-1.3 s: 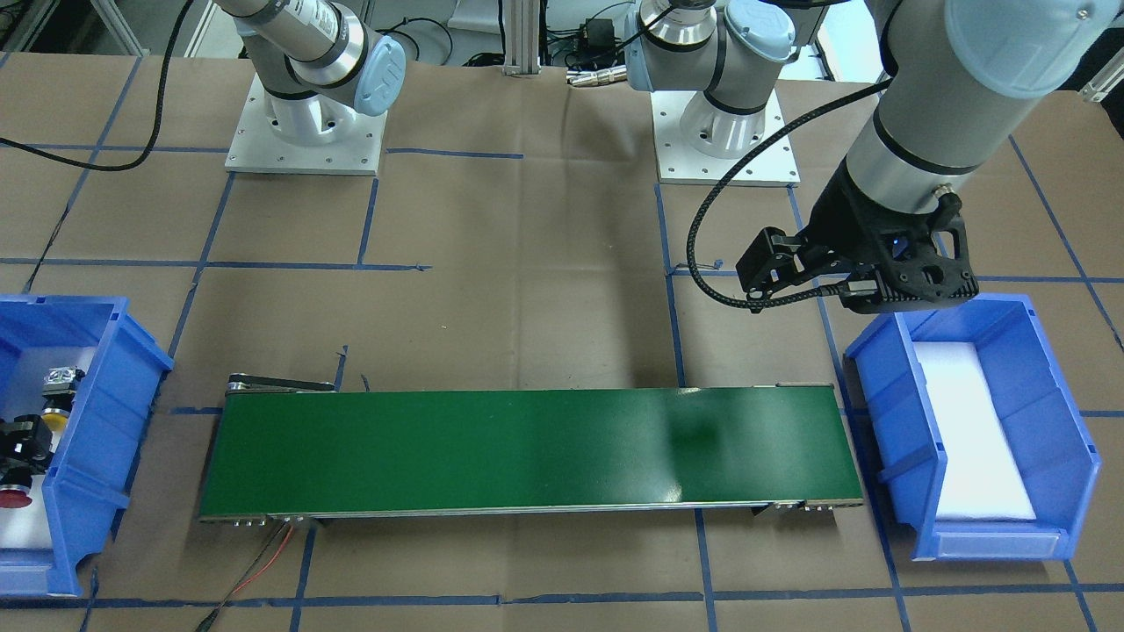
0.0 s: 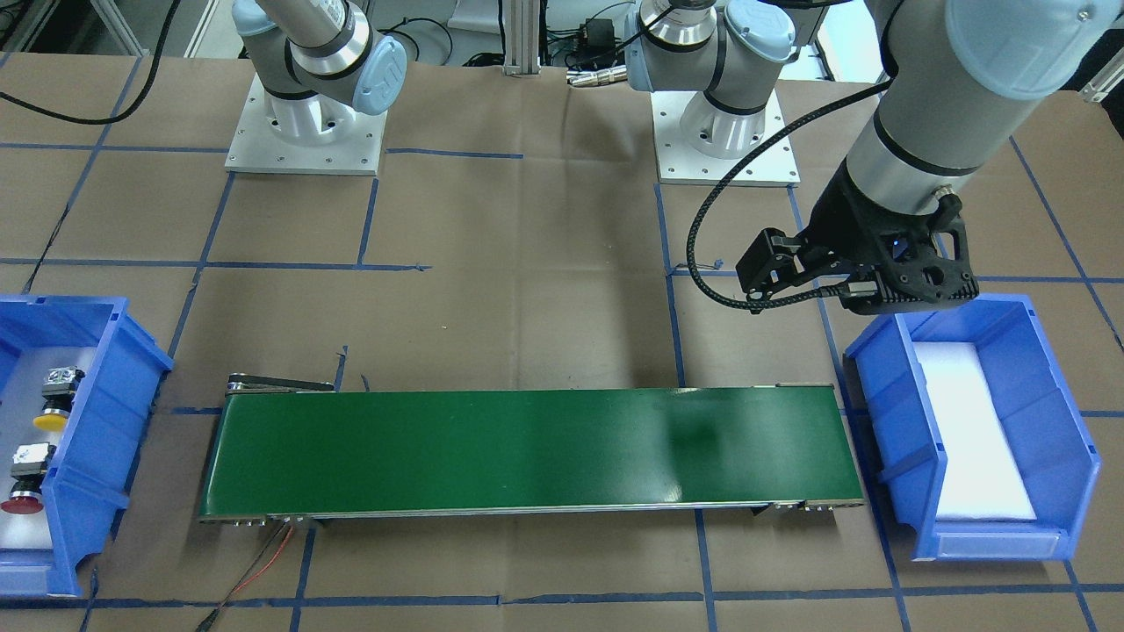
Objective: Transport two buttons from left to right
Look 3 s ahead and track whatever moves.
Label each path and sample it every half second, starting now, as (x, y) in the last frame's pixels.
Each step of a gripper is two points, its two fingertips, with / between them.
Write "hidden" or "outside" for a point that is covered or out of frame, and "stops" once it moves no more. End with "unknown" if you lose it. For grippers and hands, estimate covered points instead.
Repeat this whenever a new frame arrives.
robot's right gripper: outside (86, 362)/outside (223, 295)/(131, 301) (289, 209)/(199, 210) (305, 191)/(215, 187) stops

